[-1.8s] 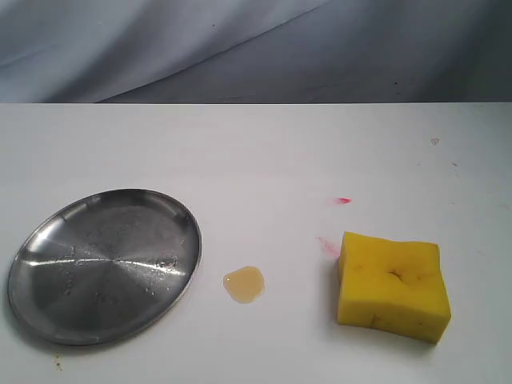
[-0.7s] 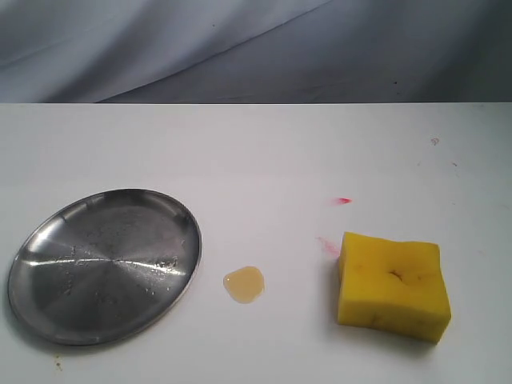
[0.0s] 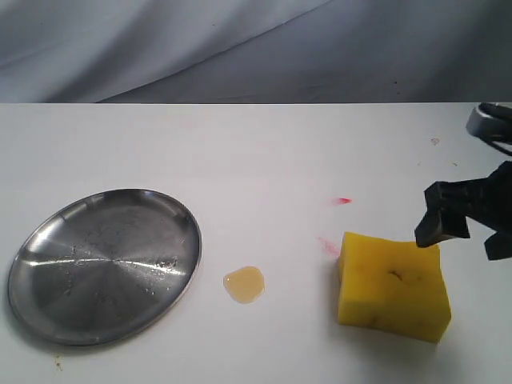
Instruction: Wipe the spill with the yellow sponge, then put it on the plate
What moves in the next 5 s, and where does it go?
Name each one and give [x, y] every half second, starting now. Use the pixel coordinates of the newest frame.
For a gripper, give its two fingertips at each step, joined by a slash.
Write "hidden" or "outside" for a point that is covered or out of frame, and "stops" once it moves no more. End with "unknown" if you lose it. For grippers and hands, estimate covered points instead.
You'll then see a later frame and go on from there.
yellow sponge: [392, 286] [385, 283] [340, 275] [270, 267] [264, 270] [276, 274] [287, 278] [262, 288] [297, 277] [330, 267] [332, 269]
robot's right gripper: [419, 240]/[484, 253] [375, 284]/[417, 296] [338, 283]/[350, 281] [268, 257]/[279, 258] [259, 267]/[268, 268] [288, 270]/[298, 269] [321, 263]/[331, 260] [261, 282]/[270, 279] [293, 257]/[303, 257] [317, 277]/[325, 273] [263, 278]/[272, 276]

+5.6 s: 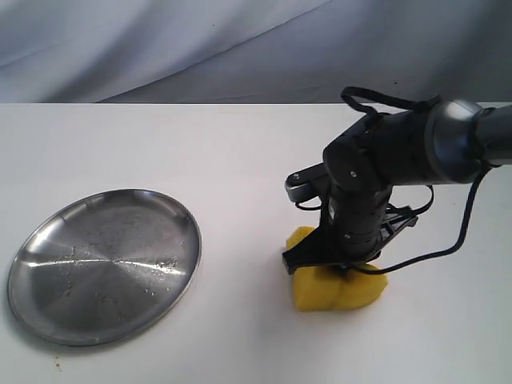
yellow sponge: [334, 271] [218, 229] [131, 212] [132, 240] [132, 246] stops
robot's right gripper: [338, 279]/[346, 276] [220, 216]/[228, 213] [133, 203]/[142, 202] [106, 217]/[157, 210] [191, 192]/[191, 192] [254, 236]/[254, 236] [392, 210]/[392, 210] outside outside outside outside

